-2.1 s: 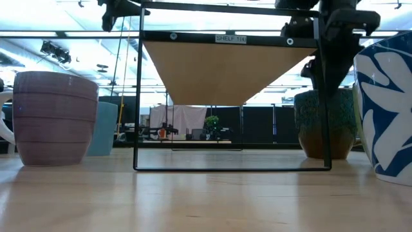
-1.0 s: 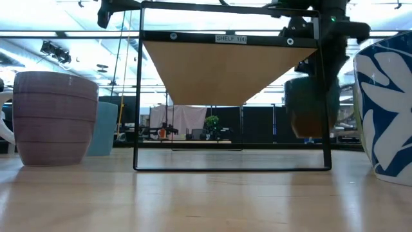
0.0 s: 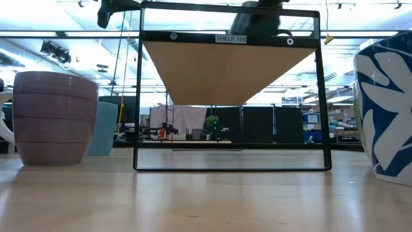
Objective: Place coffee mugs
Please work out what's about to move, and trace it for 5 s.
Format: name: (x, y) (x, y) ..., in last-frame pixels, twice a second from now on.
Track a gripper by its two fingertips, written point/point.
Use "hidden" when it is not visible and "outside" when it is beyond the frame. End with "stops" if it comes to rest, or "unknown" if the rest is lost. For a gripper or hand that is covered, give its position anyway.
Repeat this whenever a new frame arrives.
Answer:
dark green and brown mug: (254, 40) (247, 46) (243, 51) (239, 53) stops
robot's left gripper: (146, 6)/outside (146, 6)/outside (146, 6)/outside (146, 6)/outside (146, 6)/outside (146, 9)/(147, 1) (146, 7)/outside (133, 29)/(134, 19) (97, 81)/(97, 74) (94, 107)/(86, 104) (87, 129)/(80, 129)
robot's right gripper: (253, 22)/(253, 24) (244, 46)/(244, 48) (240, 46)/(240, 48) (236, 44)/(235, 47) (236, 45)/(236, 49) (233, 44)/(233, 47) (232, 39)/(231, 43) (229, 14)/(229, 19) outside/(234, 0) outside/(236, 3) outside/(237, 3)

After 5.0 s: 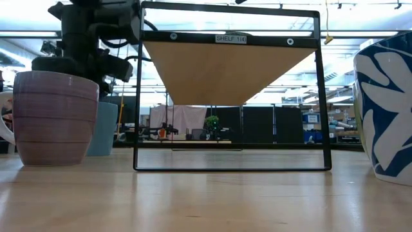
light blue mug: (95, 128) (111, 92) (144, 53) (168, 49) (174, 56) hidden hidden hidden hidden hidden hidden
robot's left gripper: (87, 129)/(80, 129) (102, 99)/(102, 98) (147, 39)/(147, 38) (176, 46)/(177, 46) (185, 52)/(185, 51) (191, 50)/(191, 49) (193, 56)/(194, 55) (194, 57)/(196, 53) (196, 55)/(200, 51) (200, 47)/(205, 41) outside
robot's right gripper: outside/(237, 3) outside/(239, 4) outside stops

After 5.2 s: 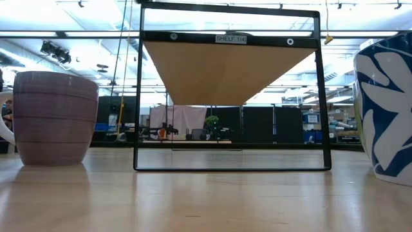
pink ribbed mug: (53, 118) (53, 118) (54, 118) (54, 116) (98, 64) (149, 30) (169, 31) (176, 33) (182, 36) (185, 39) (189, 40)
robot's left gripper: outside (65, 38)/(48, 18) (43, 91)/(28, 82) (44, 113)/(38, 111) (94, 47)/(94, 46) (149, 11)/(149, 10) (173, 21)/(172, 20) (172, 31)/(170, 30) (178, 32)/(174, 29) (182, 32)/(179, 25) (188, 30)/(186, 22)

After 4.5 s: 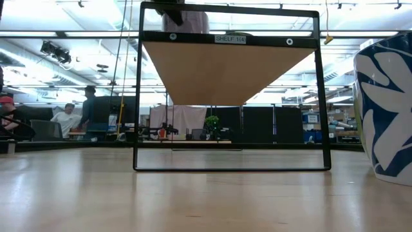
light green mug: (391, 121) (391, 121) (391, 121) (391, 121) (391, 121) (391, 121) (391, 121) (391, 121) (391, 121) (390, 121) (384, 111)
robot's left gripper: (182, 32)/(179, 25) (188, 30)/(186, 22) (186, 23)/(184, 12) (184, 4)/outside (185, 2)/outside outside outside outside outside stops

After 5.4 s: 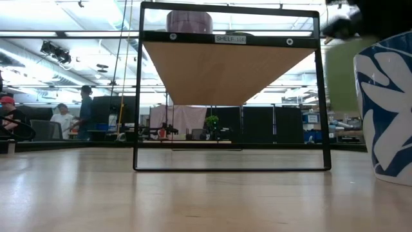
light green mug: (360, 77) (285, 29) (250, 29) (245, 37) (243, 42) stops
robot's right gripper: (388, 74)/(385, 75) (290, 8)/(289, 9) (258, 22)/(257, 23) (252, 32)/(249, 34) (253, 22)/(249, 27) outside outside outside outside outside outside

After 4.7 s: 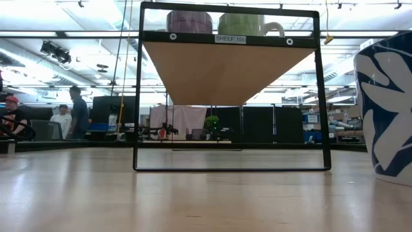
blue and white floral mug: (406, 108) (406, 108) (406, 108) (406, 108) (406, 108) (406, 108) (406, 108) (403, 83) (400, 58) (398, 32) (320, 15)

